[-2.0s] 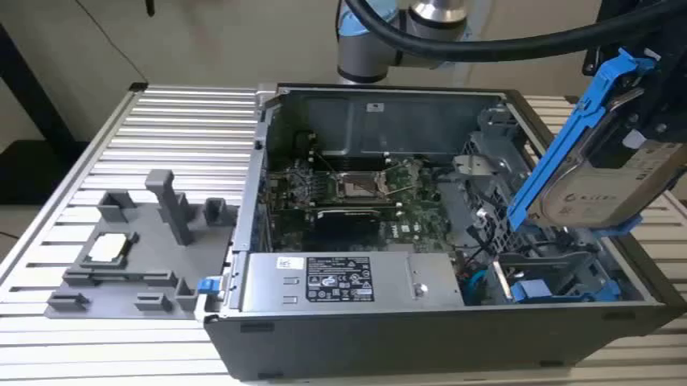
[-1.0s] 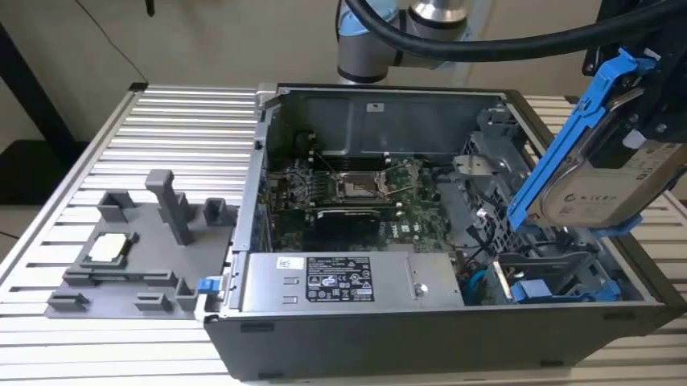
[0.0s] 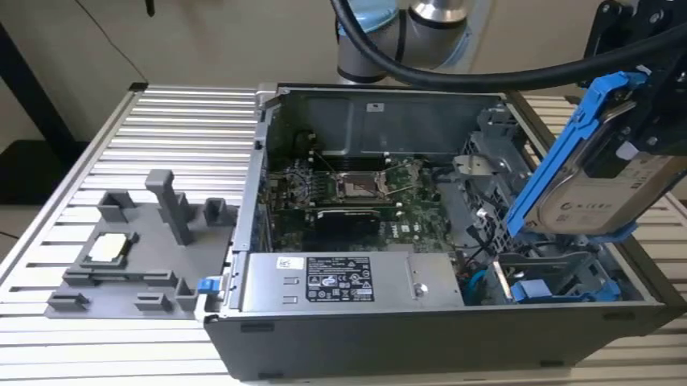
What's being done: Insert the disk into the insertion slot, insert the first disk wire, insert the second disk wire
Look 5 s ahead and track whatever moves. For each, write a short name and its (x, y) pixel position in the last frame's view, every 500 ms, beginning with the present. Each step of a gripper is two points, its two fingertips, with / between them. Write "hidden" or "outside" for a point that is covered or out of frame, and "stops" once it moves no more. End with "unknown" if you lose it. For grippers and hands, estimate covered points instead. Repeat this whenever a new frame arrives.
hard disk in blue caddy: (603, 163) (598, 171) (596, 177) (595, 181) (592, 188) (590, 195) (587, 203) (585, 206) (582, 207) (580, 210) (578, 213)
gripper: (582, 153)/(599, 172) (578, 161)/(594, 180) (577, 167)/(593, 187) (579, 173)/(595, 192) (581, 179)/(597, 198) (578, 186)/(593, 205) (575, 192)/(589, 212) (572, 196)/(588, 215) (572, 196)/(587, 216) (570, 199)/(585, 218) (571, 202)/(586, 221)

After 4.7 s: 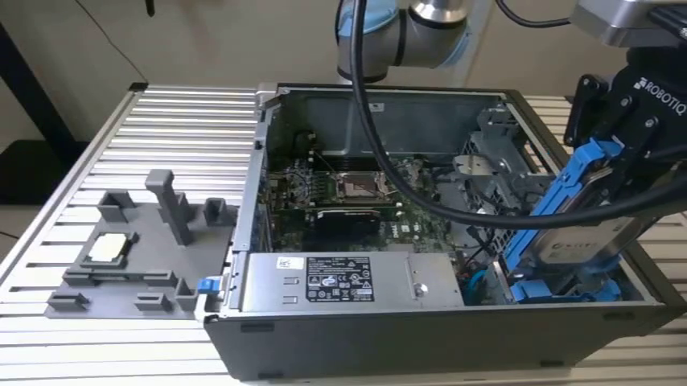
hard disk in blue caddy: (580, 211) (577, 215) (575, 218) (572, 222) (570, 226) (567, 227) (564, 229) (562, 232) (558, 239) (554, 246) (551, 252)
gripper: (570, 200)/(584, 220) (571, 204)/(585, 223) (567, 207)/(581, 226) (566, 208)/(579, 228) (562, 213)/(575, 232) (559, 217)/(571, 236) (555, 217)/(567, 236) (552, 214)/(563, 233) stops

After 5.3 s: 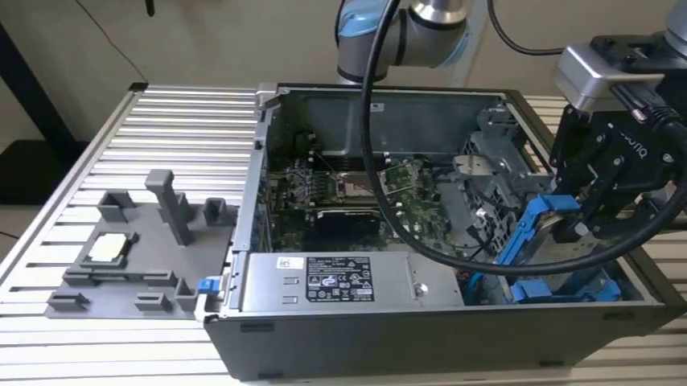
hard disk in blue caddy: (551, 252) (537, 277) (531, 291) stops
gripper: (550, 211)/(564, 235) (550, 211)/(564, 235) (549, 207)/(567, 238) (554, 201)/(573, 232) (565, 200)/(585, 230) (578, 197)/(600, 227) (583, 191)/(605, 220) (584, 190)/(607, 218) (585, 195)/(610, 222) stops

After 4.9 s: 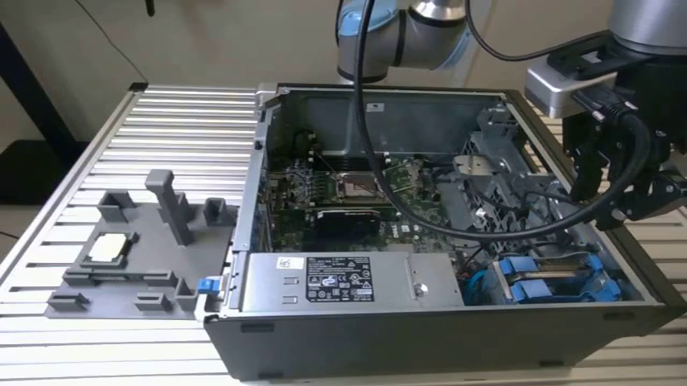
gripper: (582, 197)/(607, 223) (583, 198)/(608, 224) (592, 205)/(606, 219) (597, 209)/(604, 216) (596, 210)/(603, 217) (596, 210)/(603, 217) (596, 211)/(603, 217) (597, 211)/(603, 218) (599, 221)/(606, 227) (602, 232)/(609, 239) (599, 231)/(605, 238)

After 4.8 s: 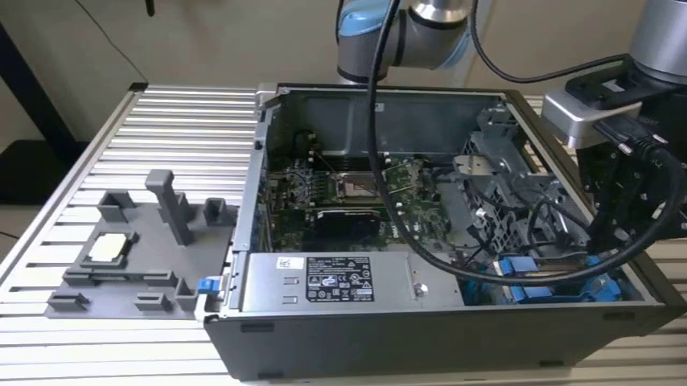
gripper: (602, 234)/(608, 241) (594, 225)/(600, 233) (591, 223)/(596, 231) (592, 225)/(597, 232) (591, 226)/(597, 233) (590, 227)/(595, 234) (591, 228)/(597, 235) (591, 230)/(597, 237) (588, 226)/(593, 233) (589, 233)/(593, 240) (586, 233)/(590, 241)

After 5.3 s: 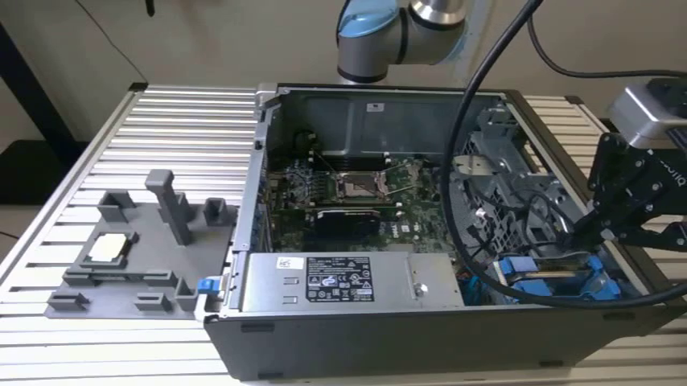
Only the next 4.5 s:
gripper: (584, 231)/(588, 238) (584, 230)/(588, 237) (582, 229)/(586, 237) (582, 232)/(586, 239) (582, 237)/(586, 245) (581, 243)/(585, 251) stops

